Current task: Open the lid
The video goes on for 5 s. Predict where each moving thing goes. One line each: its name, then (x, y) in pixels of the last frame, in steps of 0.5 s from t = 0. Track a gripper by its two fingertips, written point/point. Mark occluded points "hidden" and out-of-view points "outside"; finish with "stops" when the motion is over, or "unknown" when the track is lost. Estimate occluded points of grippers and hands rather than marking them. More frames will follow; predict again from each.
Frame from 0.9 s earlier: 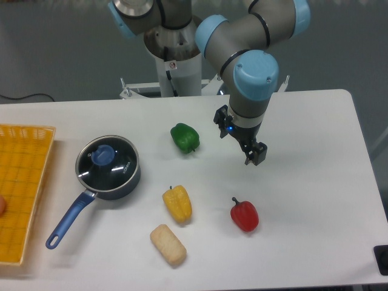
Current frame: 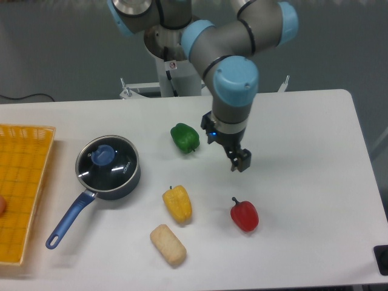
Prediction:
gripper: (235, 168)/(213, 143) (219, 163)/(199, 137) (172, 164)/(156, 137) (131, 165)/(119, 137) (118, 170)/(108, 141) (110, 174)/(103, 145) (109, 170)/(103, 141) (106, 168)/(101, 139) (104, 171)/(99, 142) (105, 169)/(101, 142) (105, 167)/(102, 145)

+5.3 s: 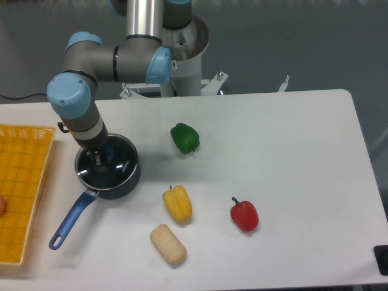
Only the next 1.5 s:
glass pot lid with blue knob: (106, 161) (107, 162) (112, 160) (121, 156)
gripper: (106, 167)/(102, 146) (106, 168)/(103, 147) (111, 165)/(107, 144) (125, 161)/(120, 140)

